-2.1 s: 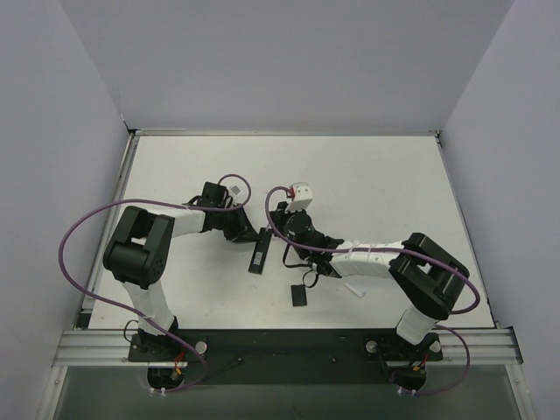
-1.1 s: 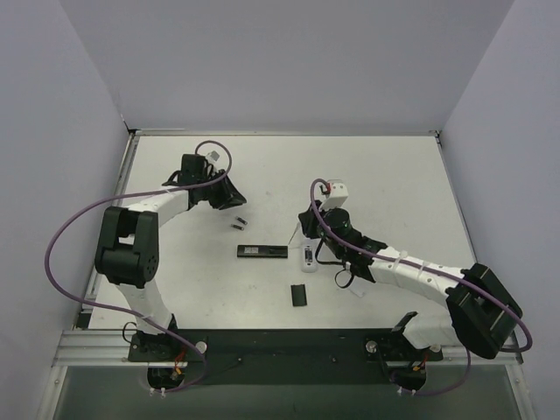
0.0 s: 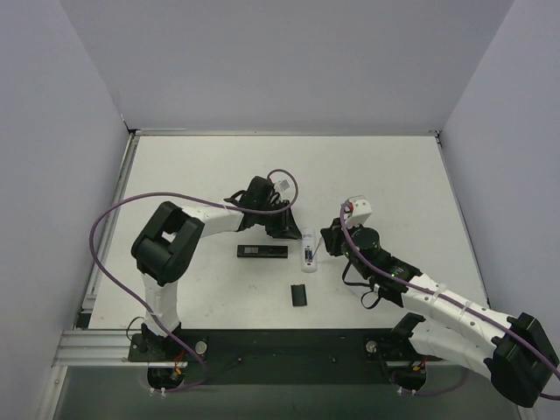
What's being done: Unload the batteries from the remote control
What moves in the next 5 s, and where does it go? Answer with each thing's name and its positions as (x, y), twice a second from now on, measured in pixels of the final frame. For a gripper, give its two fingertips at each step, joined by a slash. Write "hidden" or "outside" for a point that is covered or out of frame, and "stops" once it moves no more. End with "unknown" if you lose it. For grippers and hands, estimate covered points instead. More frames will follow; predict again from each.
robot's right gripper: (323, 230)/(325, 229) (321, 229)/(322, 229) (318, 225)/(320, 225) (318, 225)/(320, 224) (327, 226)/(328, 226) (334, 228)/(335, 229) (335, 228)/(336, 229) (335, 228)/(336, 228) (336, 227)/(337, 228) (338, 230)/(339, 230) (335, 235)/(335, 236)

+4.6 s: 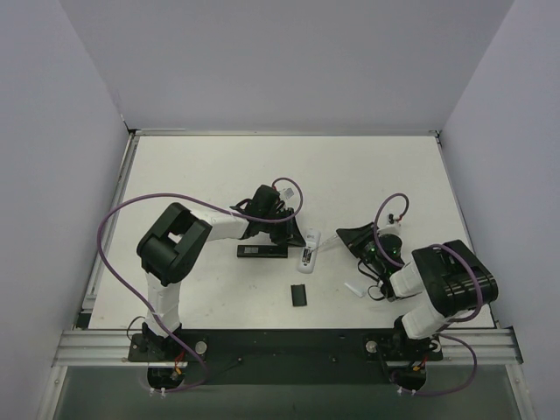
clear-handled screwdriver: (326, 242) (324, 240) (321, 238) (316, 235) (314, 232) (318, 232) (327, 239) (330, 240) (329, 241) (325, 237) (324, 238)
small dark battery: (305, 255) (305, 255) (304, 254) (301, 251) (296, 248) (292, 246) hidden hidden hidden hidden hidden
robot's left gripper: (302, 246)/(306, 245) (302, 246)/(306, 245) (300, 247)/(305, 246) (289, 230)/(295, 228) (287, 228)/(293, 227) (291, 232)/(297, 231) (300, 245)/(300, 245) (300, 259)/(300, 259) (302, 260)/(302, 260) (300, 247)/(302, 247) (304, 247)/(305, 247)
robot's right gripper: (338, 233)/(339, 233) (334, 234)/(334, 235) (332, 225)/(333, 225) (327, 222)/(328, 223) (325, 215)/(326, 216) (328, 211)/(329, 211) (337, 218)/(338, 219) (340, 218)/(341, 219) (338, 222)/(340, 222) (333, 218)/(334, 218) (331, 220)/(333, 220)

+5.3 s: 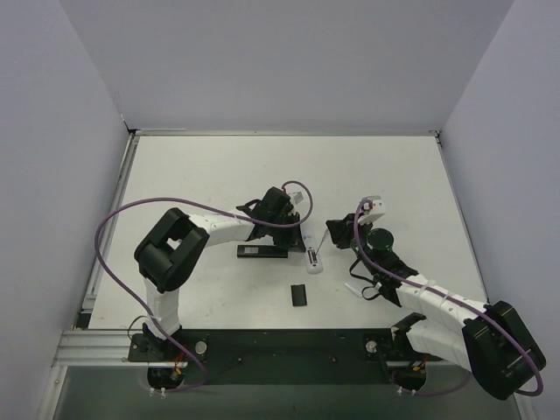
clear-handled screwdriver: (323, 239) (320, 244) (323, 246) (328, 244) (329, 244) (329, 245) (328, 243) (344, 240) (351, 245) (339, 238) (326, 240)
small dark battery: (313, 256) (313, 256) (313, 256) (312, 256) (312, 256) (291, 260) stops
robot's left gripper: (303, 250)/(305, 249) (303, 250)/(305, 250) (304, 250)/(305, 250) (304, 250)/(306, 250) (304, 250)/(306, 250) (304, 250)/(306, 250) (308, 245)/(312, 245) (275, 195)/(297, 195) (237, 213)/(262, 217) stops
robot's right gripper: (328, 221)/(330, 221) (319, 227)/(321, 226) (329, 232)/(331, 232) (339, 228)/(340, 229) (342, 228)/(343, 229) (343, 232)/(344, 233) (341, 227)/(342, 228) (356, 216)/(357, 217) (357, 227)/(359, 228) (359, 228)/(363, 230) (351, 209)/(373, 216)

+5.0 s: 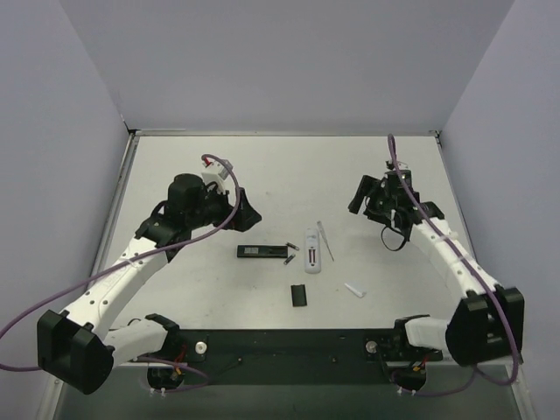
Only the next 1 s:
robot's left gripper: (237, 211)/(261, 216) (236, 203)/(258, 212) (236, 199)/(257, 210)
robot's right gripper: (351, 207)/(373, 215) (364, 214)/(392, 217) (363, 218)/(391, 223)

